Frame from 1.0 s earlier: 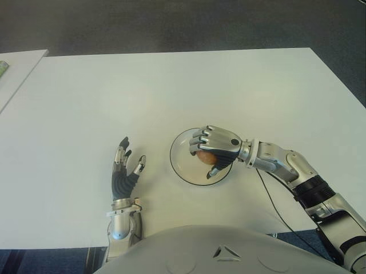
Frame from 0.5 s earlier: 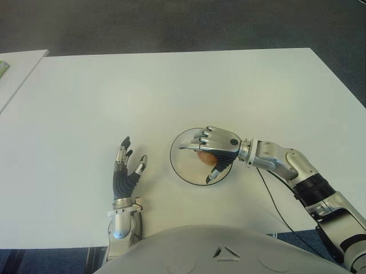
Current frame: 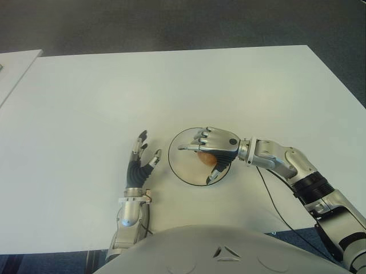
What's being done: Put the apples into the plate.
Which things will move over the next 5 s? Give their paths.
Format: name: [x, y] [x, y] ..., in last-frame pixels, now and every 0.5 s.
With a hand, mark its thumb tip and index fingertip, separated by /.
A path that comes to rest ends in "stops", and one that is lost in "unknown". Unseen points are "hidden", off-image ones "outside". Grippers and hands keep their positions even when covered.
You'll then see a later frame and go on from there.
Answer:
red-yellow apple: [210, 152] [211, 157] [207, 158] stops
left robot hand: [160, 150]/[145, 134] [166, 150]/[151, 133] [171, 150]/[157, 131] [173, 150]/[160, 131] [175, 150]/[161, 132] [173, 148]/[159, 131] [171, 147]/[157, 131] [166, 144]/[152, 132] [159, 138]/[145, 127] [152, 132]/[139, 121] [151, 131]/[139, 119]
right robot hand: [207, 184]/[178, 148] [207, 183]/[178, 148] [205, 181]/[178, 147] [202, 180]/[177, 146] [201, 180]/[176, 144] [202, 179]/[177, 143] [203, 177]/[178, 142] [205, 138]/[193, 103] [218, 109]/[215, 87] [235, 108]/[236, 94] [243, 115]/[245, 102]

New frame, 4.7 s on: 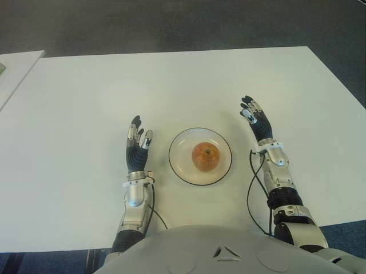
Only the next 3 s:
left robot hand: [150, 130]/[138, 119] [151, 131]/[140, 119] [152, 132]/[142, 118] [153, 132]/[143, 118] [154, 138]/[144, 127] [153, 142]/[143, 132] [153, 145]/[142, 135]
right robot hand: [241, 112]/[242, 99] [245, 117]/[247, 104] [246, 121]/[250, 109] [245, 124]/[250, 111] [243, 128]/[248, 116] [243, 131]/[248, 118] [242, 132]/[248, 119]

